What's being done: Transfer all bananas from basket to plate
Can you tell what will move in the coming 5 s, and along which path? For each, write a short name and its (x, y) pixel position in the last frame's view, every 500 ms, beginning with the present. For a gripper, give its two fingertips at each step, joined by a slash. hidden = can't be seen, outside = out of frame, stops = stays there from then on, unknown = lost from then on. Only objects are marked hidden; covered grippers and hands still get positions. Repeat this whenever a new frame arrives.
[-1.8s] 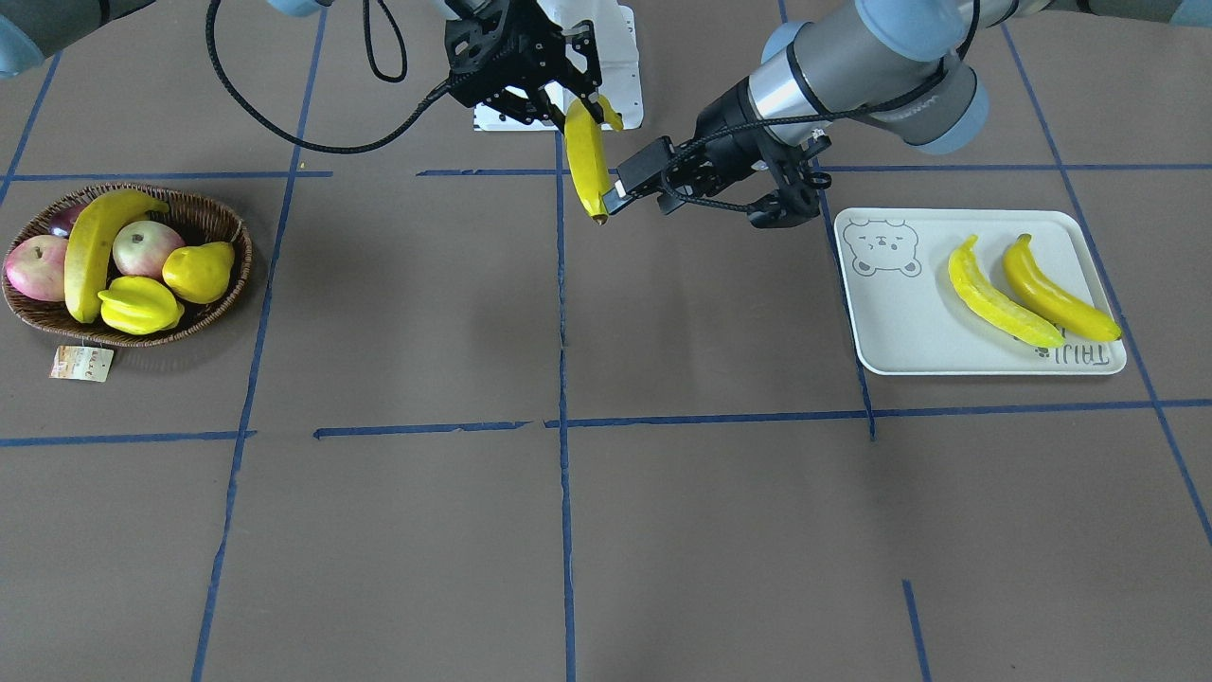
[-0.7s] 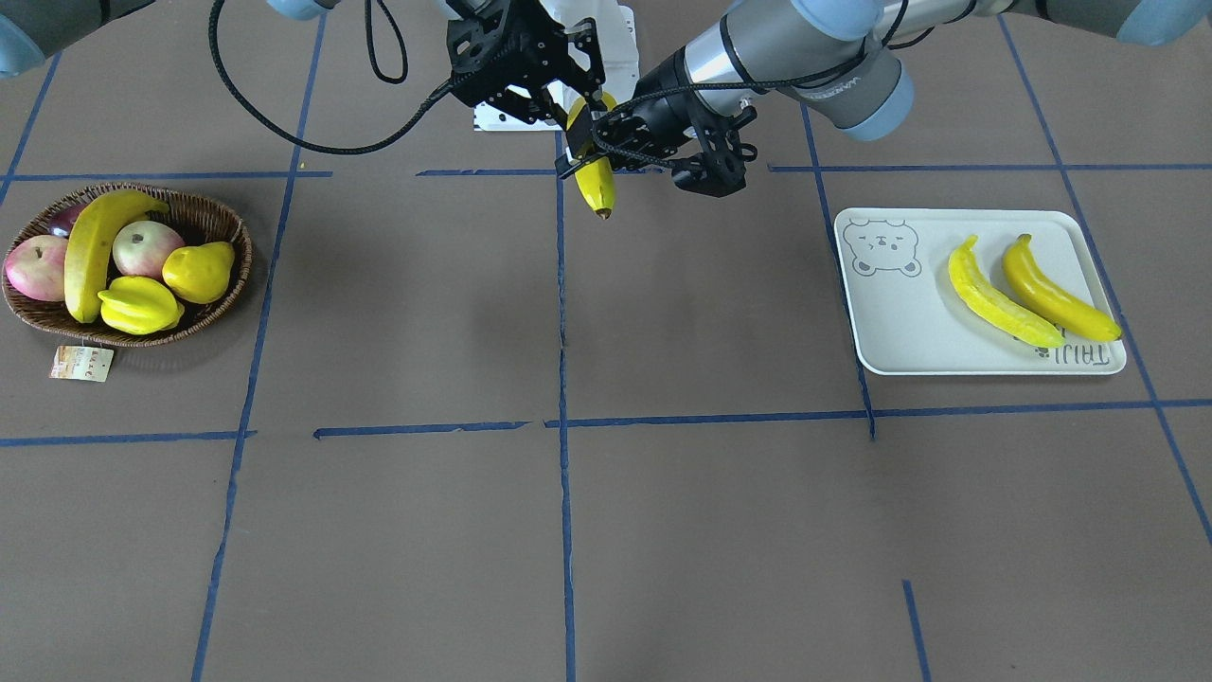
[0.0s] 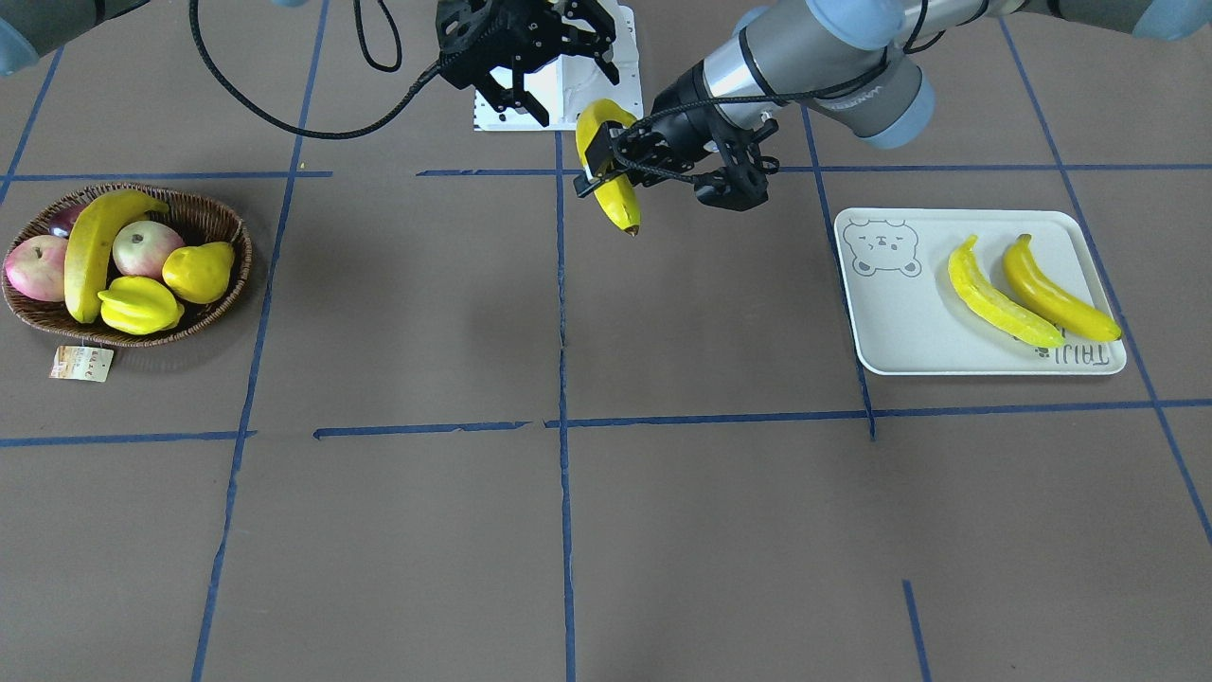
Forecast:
yellow banana: (606, 167) (754, 214) (901, 261) (942, 288) (945, 307) stops
large yellow banana: (93, 243) (93, 243) (93, 243) (93, 243) (93, 243) (93, 243) (93, 243) (93, 243) (92, 242) (90, 241) (118, 246)
robot's left gripper: (597, 194)/(578, 191) (775, 284)/(759, 285) (924, 298)/(906, 301) (962, 305)/(934, 312) (984, 300)/(933, 313) (968, 285)/(917, 292) (944, 280)/(896, 289) (936, 280)/(888, 289) stops
robot's right gripper: (617, 84)/(553, 123) (578, 106)/(514, 140) (554, 129)/(488, 160) (549, 134)/(483, 164) (535, 138)/(469, 167) (391, 167)/(325, 185) (227, 172)/(158, 176) (151, 195)/(88, 192) (130, 220)/(68, 212) (123, 229)/(78, 222) (81, 213)/(56, 210)

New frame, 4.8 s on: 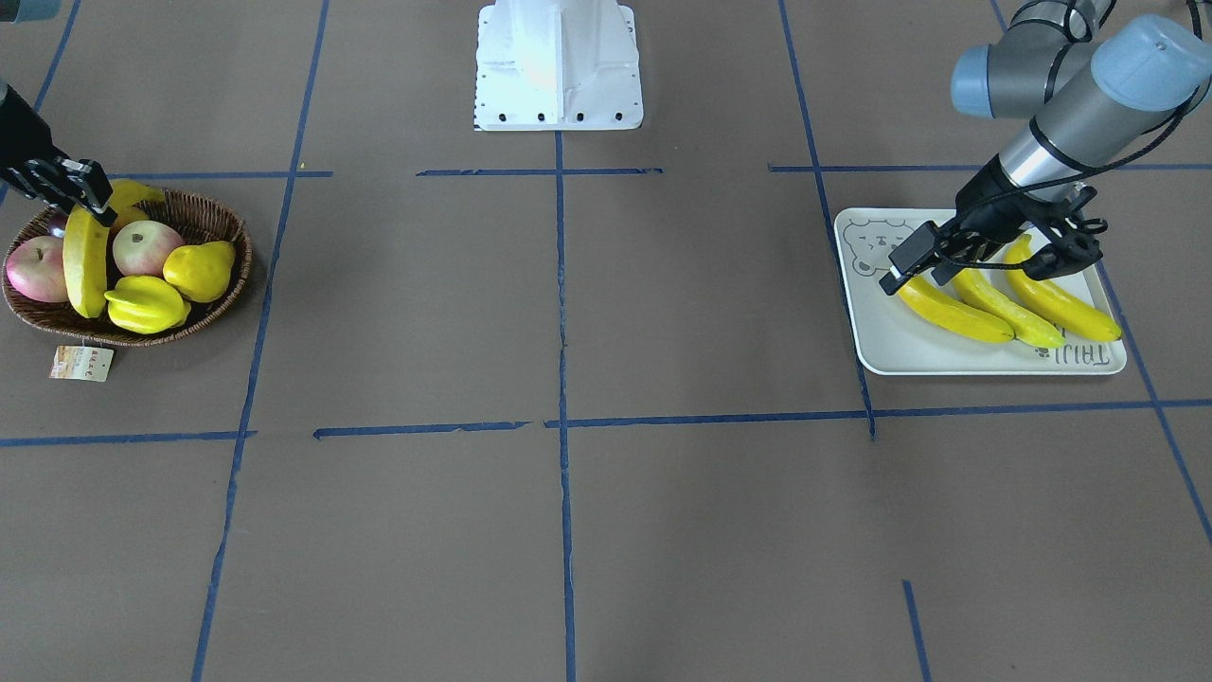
large yellow banana: (89, 241) (163, 255) (236, 269) (378, 253) (536, 227) (546, 224) (556, 220) (561, 221) (607, 242) (690, 269) (815, 284)
robot's left gripper: (933, 282)/(885, 290) (932, 282)/(884, 290) (907, 288)/(859, 297) (799, 275)/(753, 282) (673, 237)/(624, 235) (606, 234)/(553, 228) (580, 231)/(527, 225) (556, 236)/(536, 233) (564, 241)/(545, 239) (701, 300)/(684, 302) (876, 319)/(860, 323)
robot's right gripper: (111, 222)/(85, 219) (28, 194)/(5, 197) (187, 230)/(162, 240) (456, 224)/(428, 234) (547, 190)/(520, 203) (565, 182)/(538, 196) (567, 180)/(540, 194) (568, 178)/(539, 193) (578, 158)/(516, 192) (573, 152)/(509, 188) (567, 156)/(503, 191)

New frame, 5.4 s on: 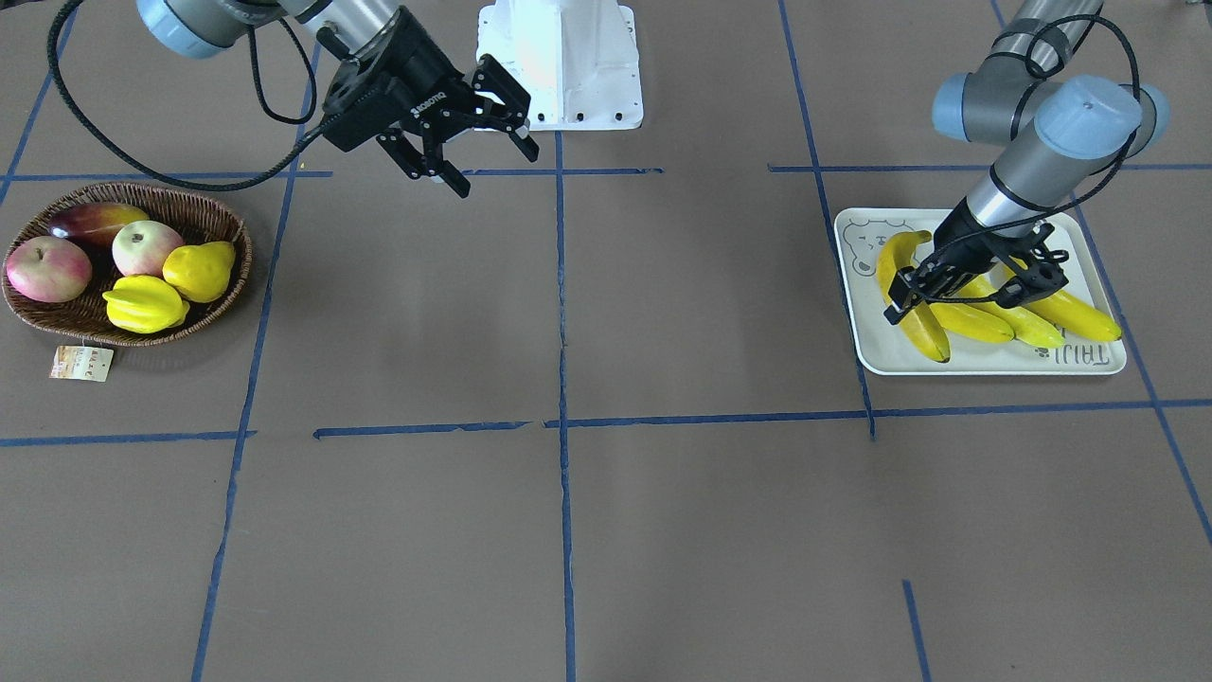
robot's left gripper: (904, 316)/(888, 320) (913, 318)/(897, 322) (931, 311)/(887, 323) (982, 311)/(930, 319) (1169, 316)/(1101, 317) outside outside stops
robot's right gripper: (536, 161)/(473, 194) (425, 199)/(361, 226) (302, 242)/(234, 265) (138, 298)/(52, 320) outside outside outside outside outside outside outside

